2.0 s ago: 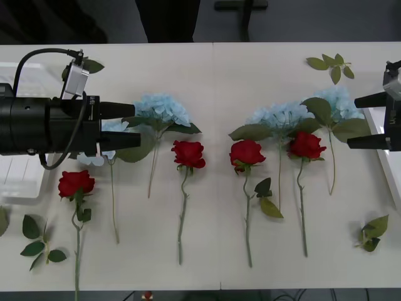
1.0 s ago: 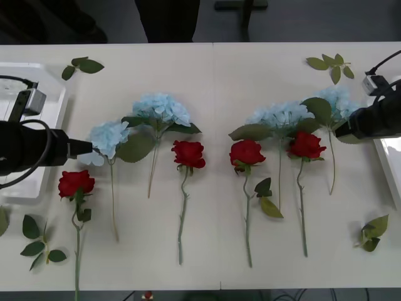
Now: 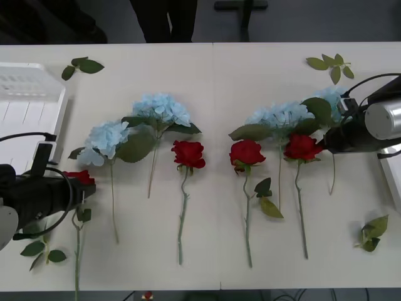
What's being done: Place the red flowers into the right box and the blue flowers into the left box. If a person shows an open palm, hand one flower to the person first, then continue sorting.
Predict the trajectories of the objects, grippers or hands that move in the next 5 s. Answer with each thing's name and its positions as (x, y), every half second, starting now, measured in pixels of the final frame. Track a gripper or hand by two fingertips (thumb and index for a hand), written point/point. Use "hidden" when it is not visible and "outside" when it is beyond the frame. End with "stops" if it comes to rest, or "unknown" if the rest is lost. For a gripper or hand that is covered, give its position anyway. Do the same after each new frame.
red rose: (77, 221) (77, 221) (78, 217) (79, 211) (80, 209) (80, 210) (80, 211) (79, 210) (63, 195) (72, 127) (171, 53)
blue hydrangea: (334, 127) (337, 127) (338, 120) (340, 112) (352, 99) (344, 114) (333, 129) stops
left gripper: (95, 186)/(94, 190) (88, 209)/(79, 211) (88, 208)/(81, 210) (91, 202)/(86, 204) (90, 200)/(87, 202) (93, 202)/(80, 204) (94, 203)/(73, 206) (85, 202)/(81, 204) (73, 186)/(70, 189) (77, 126)/(77, 130) (172, 57)/(174, 61)
right gripper: (318, 144)/(332, 147) (326, 148)/(336, 150) (331, 143)/(338, 145) (334, 135)/(339, 137) (347, 124)/(349, 127) (350, 121)/(355, 123) (343, 124)/(351, 125) (347, 116)/(349, 120) (340, 118)/(341, 122) (342, 105)/(345, 120) (348, 112)/(366, 120)

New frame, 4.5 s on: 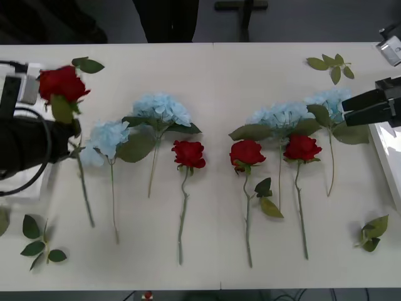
red rose: (72, 127) (171, 53) (220, 43) (222, 42) (223, 41) (234, 44) (264, 50) (288, 55) hidden hidden hidden
left gripper: (77, 126)/(77, 130) (172, 57)/(174, 61) (216, 38)/(218, 42) (217, 37)/(220, 42) (218, 37)/(220, 41) (201, 53)/(204, 58) (162, 96)/(165, 100) (129, 134)/(131, 137) (125, 149)/(117, 153) (121, 162)/(105, 165) (112, 161)/(102, 163)
right gripper: (342, 105)/(345, 120) (348, 112)/(366, 120) (298, 100)/(310, 114) (266, 108)/(273, 120) (245, 113)/(247, 122) (254, 113)/(255, 118) (288, 111)/(289, 115) (315, 110)/(316, 114) outside outside outside

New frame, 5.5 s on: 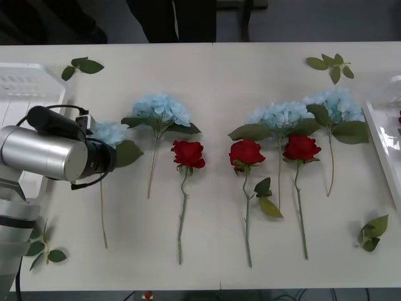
blue hydrangea: (333, 129) (333, 129) (333, 129) (333, 129) (333, 129) (333, 129) (335, 122) (310, 81) (278, 31) (259, 1) (258, 1)
blue hydrangea: (103, 165) (62, 145) stops
left gripper: (104, 161)/(100, 162) (63, 142)/(58, 144) stops
right gripper: outside (396, 142)/(399, 145) (328, 135)/(332, 139) (320, 145)/(330, 146) (314, 151)/(329, 152) (320, 150)/(329, 151) (325, 143)/(330, 145) (301, 103)/(303, 106) (269, 56)/(268, 60) (253, 24)/(246, 32) (259, 17)/(241, 33)
human hand: outside (246, 88)/(229, 112) (240, 97)/(222, 120) (238, 95)/(221, 119) (237, 94)/(220, 118) (236, 94)/(220, 118) (236, 95)/(220, 118) (231, 92)/(231, 107) (224, 89)/(244, 93) (223, 85)/(251, 86) (228, 79)/(246, 88)

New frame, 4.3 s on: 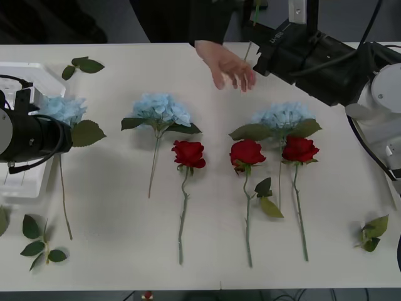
blue hydrangea: (62, 147) (62, 147) (62, 147) (62, 147) (62, 147) (68, 110) (28, 91) (2, 89) (5, 109) (10, 122) (10, 122)
left gripper: (63, 144)/(58, 145) (63, 144)/(58, 145) (63, 144)/(58, 145) (63, 144)/(58, 145) (63, 144)/(58, 145) (68, 107)/(64, 108) outside outside outside outside outside
right gripper: (250, 27)/(247, 32) (256, 20)/(243, 33) (263, 13)/(238, 33) (270, 11)/(238, 38) (279, 27)/(254, 61) (309, 121)/(308, 125) (310, 149)/(316, 150) (302, 170)/(314, 168) (291, 176)/(306, 176) (292, 186)/(307, 186) (287, 187)/(304, 187)
human hand: (221, 87)/(253, 85) (226, 81)/(248, 87) (232, 75)/(243, 89) (236, 70)/(239, 90) outside outside outside outside outside outside outside

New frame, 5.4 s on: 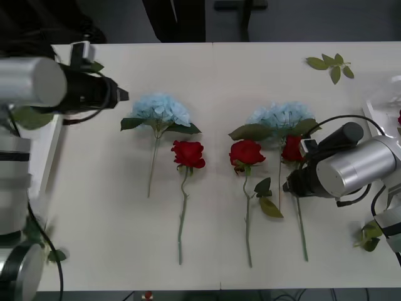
red rose: (299, 184) (304, 186) hidden hidden hidden hidden hidden (397, 144) stops
blue hydrangea: (160, 131) (160, 132) (159, 131) (158, 129) (156, 128) (152, 128) (148, 130) (145, 130) (145, 130) (145, 130) (134, 123)
left gripper: (128, 95)/(113, 98) (164, 127)/(143, 128) (167, 133)/(149, 133) (162, 132)/(150, 132) (156, 132)/(150, 132) (138, 125)/(133, 125) (116, 116)/(112, 117) (112, 116)/(105, 115) (133, 129)/(119, 125) (155, 142)/(133, 135) (134, 133)/(129, 131)
right gripper: (283, 187)/(302, 187) (294, 190)/(301, 190) outside outside outside outside outside outside outside (282, 156)/(298, 156) (268, 162)/(286, 163)

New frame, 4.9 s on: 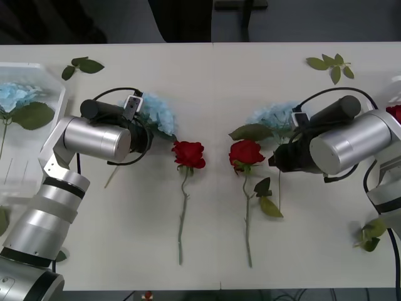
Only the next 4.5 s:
blue hydrangea: (141, 128) (107, 103) (3, 68) hidden hidden hidden hidden (2, 116) stops
blue hydrangea: (278, 139) (278, 139) (278, 139) (283, 110) (259, 87) (235, 64) (216, 45) stops
left gripper: (140, 138)/(135, 136) (110, 111)/(105, 110) outside outside outside outside (129, 87)/(134, 92) (184, 107)/(190, 120) (210, 128)/(216, 146) (221, 135)/(231, 153)
right gripper: (269, 162)/(286, 162) (263, 164)/(283, 165) (274, 163)/(280, 163) (281, 136)/(286, 137) (255, 117)/(259, 119) (230, 98)/(231, 101) (209, 82)/(209, 87) stops

